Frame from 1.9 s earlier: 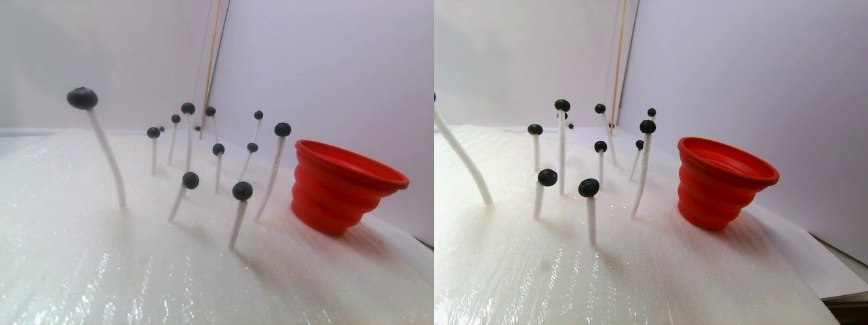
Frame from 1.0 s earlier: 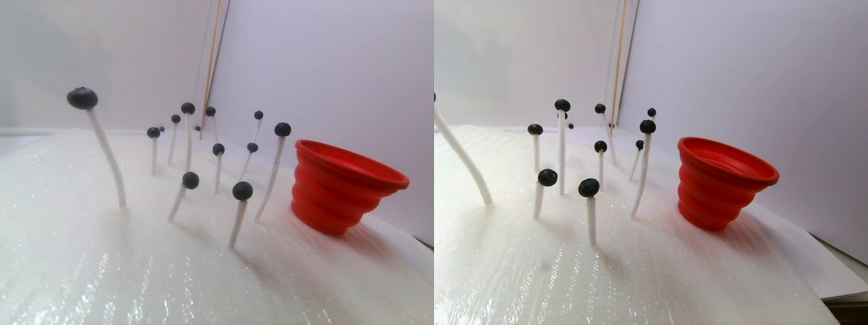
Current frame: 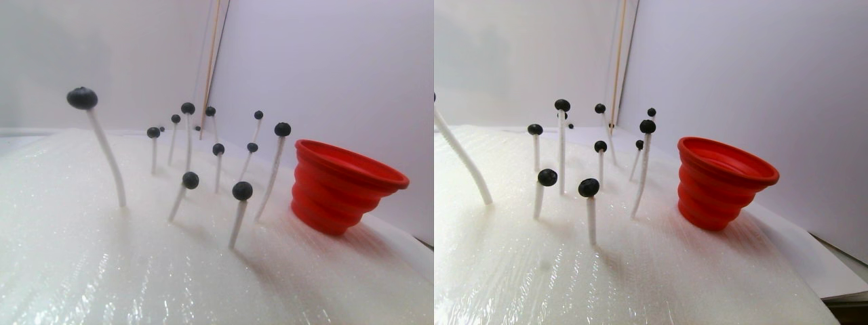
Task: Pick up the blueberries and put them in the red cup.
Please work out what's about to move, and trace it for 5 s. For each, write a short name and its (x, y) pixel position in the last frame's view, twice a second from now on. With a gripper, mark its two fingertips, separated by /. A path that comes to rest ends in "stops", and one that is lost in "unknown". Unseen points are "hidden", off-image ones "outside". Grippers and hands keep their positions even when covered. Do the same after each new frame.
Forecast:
black gripper with red fingertips: outside outside outside outside outside outside outside (201, 66)/(239, 64) (187, 83)/(226, 81) (174, 96)/(212, 96) (165, 108)/(201, 108)

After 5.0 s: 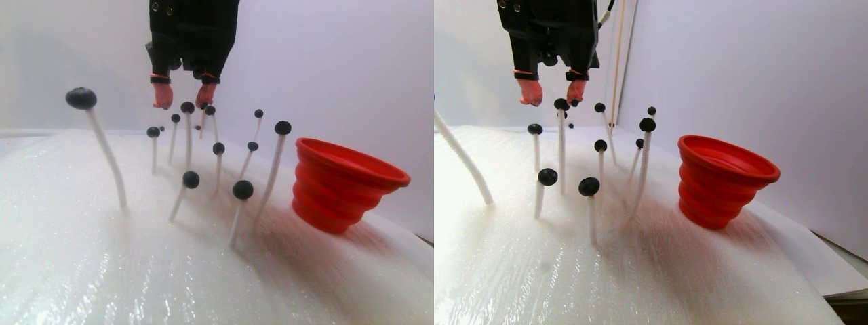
blueberry: (187, 107) (187, 107) (189, 107) (191, 107) (192, 89) (221, 79) (259, 74) (286, 76) (315, 87) (340, 98) (355, 104)
black gripper with red fingertips: (165, 108)/(201, 108) (170, 110)/(202, 110) (176, 110)/(201, 109) (181, 109)/(202, 107) (183, 92)/(203, 90) (211, 83)/(232, 81) (248, 79)/(270, 76) (275, 81)/(297, 76) (304, 92)/(327, 87) (328, 103)/(352, 97) (339, 111)/(366, 104)

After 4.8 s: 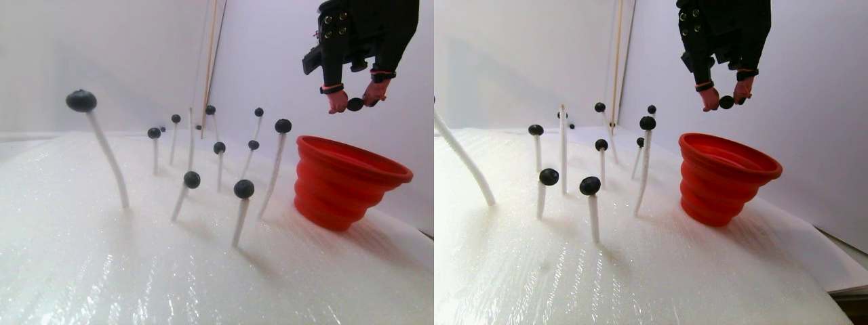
black gripper with red fingertips: (342, 110)/(368, 103) (335, 112)/(365, 106) (319, 110)/(351, 105) (276, 106)/(308, 102) (244, 112)/(274, 109) (223, 116)/(251, 115) (216, 120)/(244, 119) (213, 128)/(242, 128) (210, 139)/(239, 139) (206, 144)/(235, 144) (204, 147)/(232, 146)

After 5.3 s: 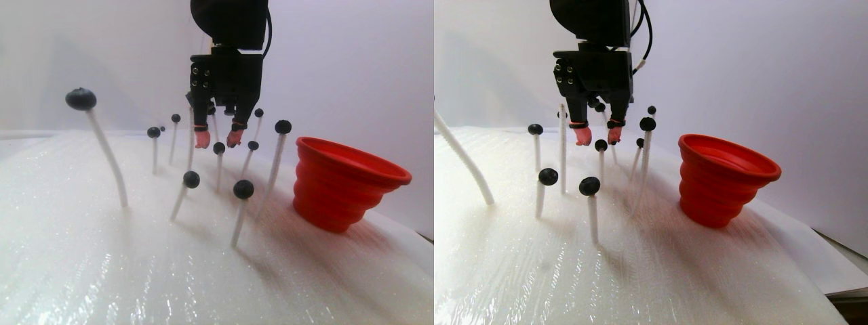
blueberry: (218, 148) (221, 148) (224, 148) (224, 148) (225, 133) (255, 121) (285, 112) (315, 111) (339, 110) hidden hidden
black gripper with red fingertips: (205, 148)/(232, 146) (212, 152)/(233, 150) (214, 152)/(233, 150) (216, 150)/(233, 149) (216, 135)/(235, 134) (245, 126)/(266, 123) (274, 118)/(296, 113) (304, 117)/(327, 111) (323, 117)/(348, 110) (304, 119)/(330, 114) (284, 122)/(313, 117)

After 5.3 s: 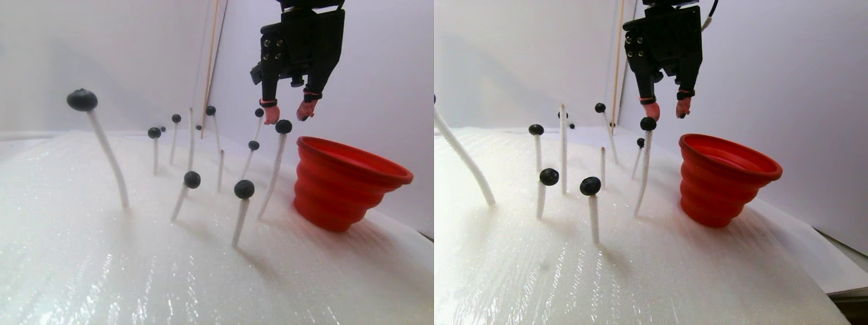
black gripper with red fingertips: (273, 123)/(302, 119) (259, 119)/(286, 116) (250, 120)/(277, 119) (249, 125)/(275, 124) (246, 130)/(270, 131) (242, 135)/(265, 137) (240, 141)/(263, 143) (241, 143)/(263, 144) (244, 145)/(266, 145) stops

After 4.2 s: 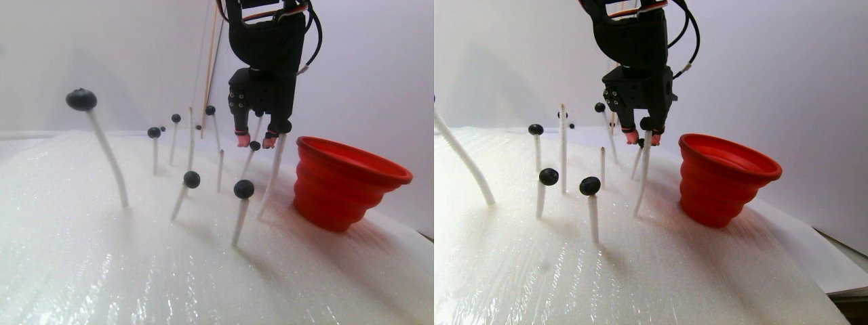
blueberry: (255, 145) (256, 145) (257, 145) (258, 145) (258, 143) (260, 133) (270, 124) (288, 115) (316, 109) (343, 111) (354, 116)
black gripper with red fingertips: (245, 146)/(267, 146) (247, 147)/(267, 147) (248, 147)/(267, 147) (248, 148)/(267, 148) (250, 145)/(267, 145) (252, 135)/(269, 135) (261, 126)/(280, 124) (278, 118)/(297, 115) (304, 113)/(326, 109) (331, 116)/(355, 111) (338, 121)/(365, 115)

